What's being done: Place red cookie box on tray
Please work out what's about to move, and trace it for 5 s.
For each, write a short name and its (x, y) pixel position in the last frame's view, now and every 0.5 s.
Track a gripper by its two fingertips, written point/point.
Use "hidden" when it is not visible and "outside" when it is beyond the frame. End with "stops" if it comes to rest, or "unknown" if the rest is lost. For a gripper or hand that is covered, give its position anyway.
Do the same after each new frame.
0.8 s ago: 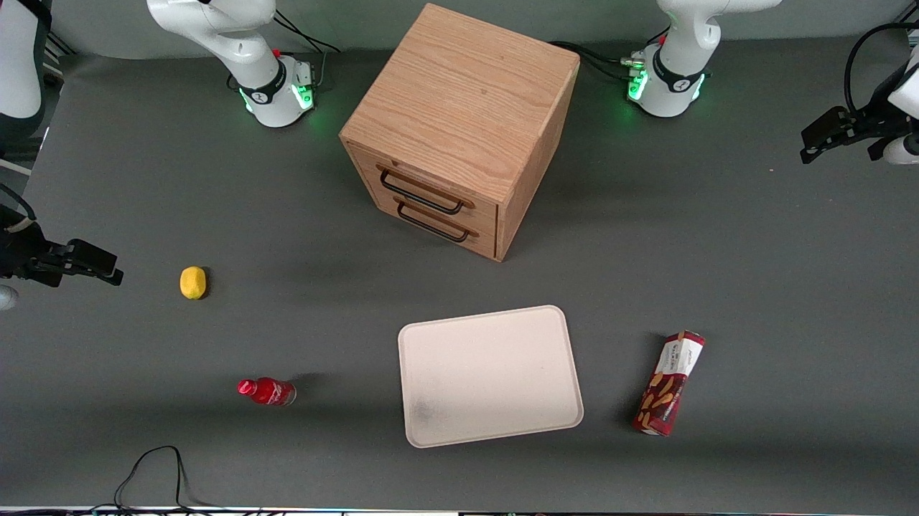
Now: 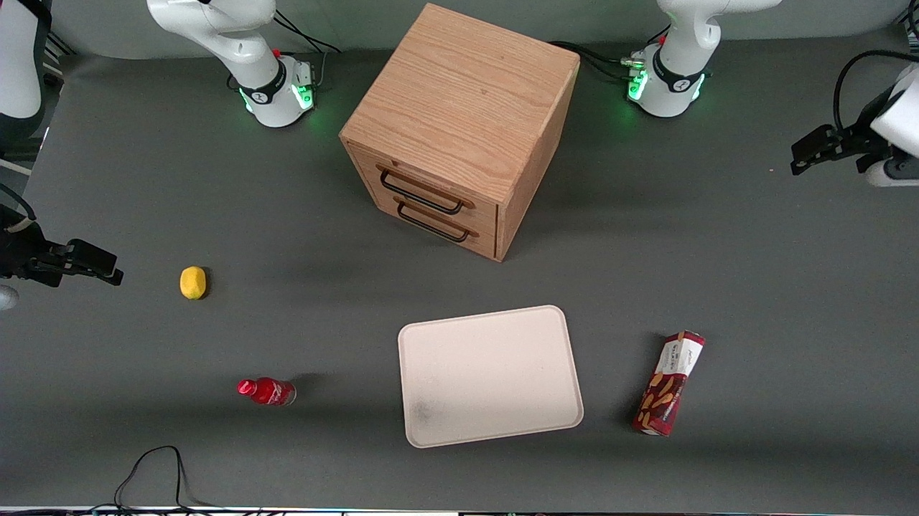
red cookie box: (669, 383) (669, 383) (669, 383) (669, 383) (669, 383) (670, 385) (664, 373) (656, 358) (620, 353) (557, 360) (559, 365)
gripper: (793, 171)/(854, 169) (747, 257)/(803, 275) (698, 343)/(743, 371) (656, 367)/(697, 394) (660, 377)/(699, 401) (665, 382)/(679, 390) (671, 379)/(675, 381) (680, 351)/(684, 352) (598, 349)/(603, 348) (554, 361)/(558, 360) (555, 366)/(559, 365)

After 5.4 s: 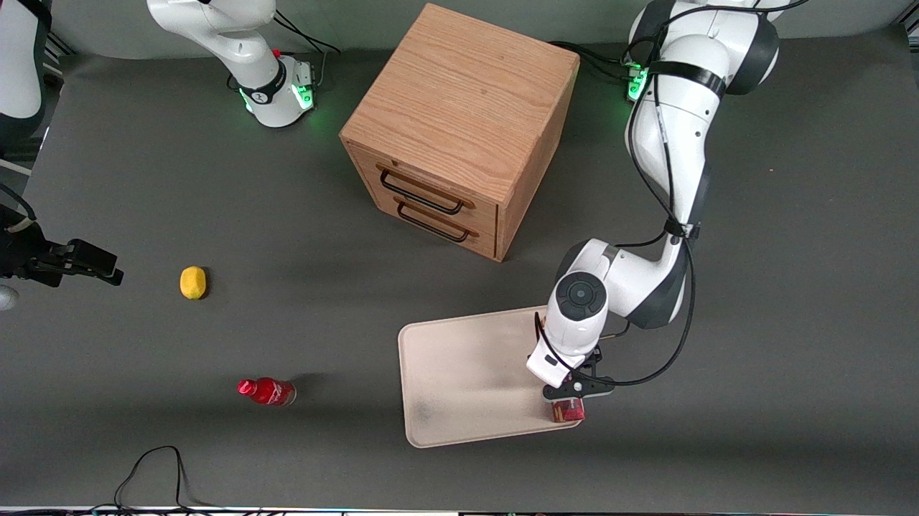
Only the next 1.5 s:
gripper: (551, 374)/(570, 371) (585, 359)/(632, 353) (704, 294)/(755, 283) (793, 218)/(851, 208)

